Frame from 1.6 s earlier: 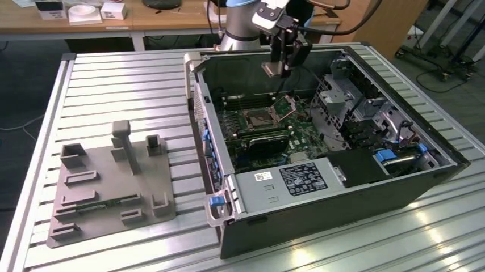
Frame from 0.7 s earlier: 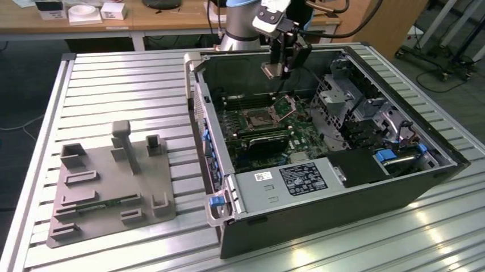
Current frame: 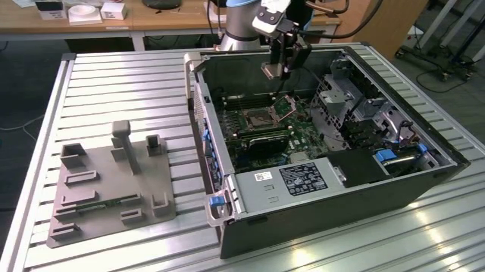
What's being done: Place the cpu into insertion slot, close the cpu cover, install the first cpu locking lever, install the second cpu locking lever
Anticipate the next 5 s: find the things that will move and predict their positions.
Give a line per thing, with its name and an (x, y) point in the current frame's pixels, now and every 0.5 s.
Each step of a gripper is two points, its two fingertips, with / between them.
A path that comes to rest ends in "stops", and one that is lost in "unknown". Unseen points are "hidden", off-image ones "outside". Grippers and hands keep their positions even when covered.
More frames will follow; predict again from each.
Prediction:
square silver cpu: (273, 70) (273, 72) (272, 73) (270, 75) (269, 78) (268, 80) (265, 81) (263, 83) stops
gripper: (284, 83)/(275, 71) (283, 84)/(275, 72) (282, 86)/(275, 74) (280, 88)/(273, 75) (279, 90)/(271, 78) (277, 93)/(270, 80) (274, 93)/(267, 81) (272, 94)/(265, 81) stops

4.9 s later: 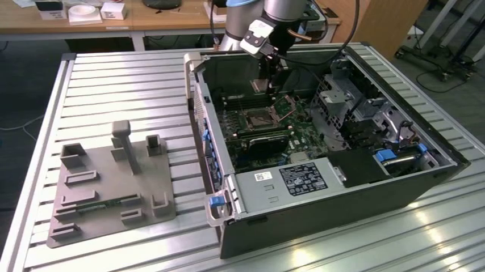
square silver cpu: (261, 85) (261, 85) (261, 87) (261, 88) (261, 89) (261, 90) (261, 90) (261, 91) (261, 94) (261, 96) (261, 99)
gripper: (270, 96)/(264, 84) (270, 96)/(264, 84) (269, 97)/(263, 85) (269, 99)/(263, 87) (269, 100)/(263, 88) (269, 100)/(263, 88) (269, 100)/(263, 88) (268, 102)/(262, 90) (268, 104)/(263, 93) (268, 107)/(262, 95) (267, 110)/(262, 98)

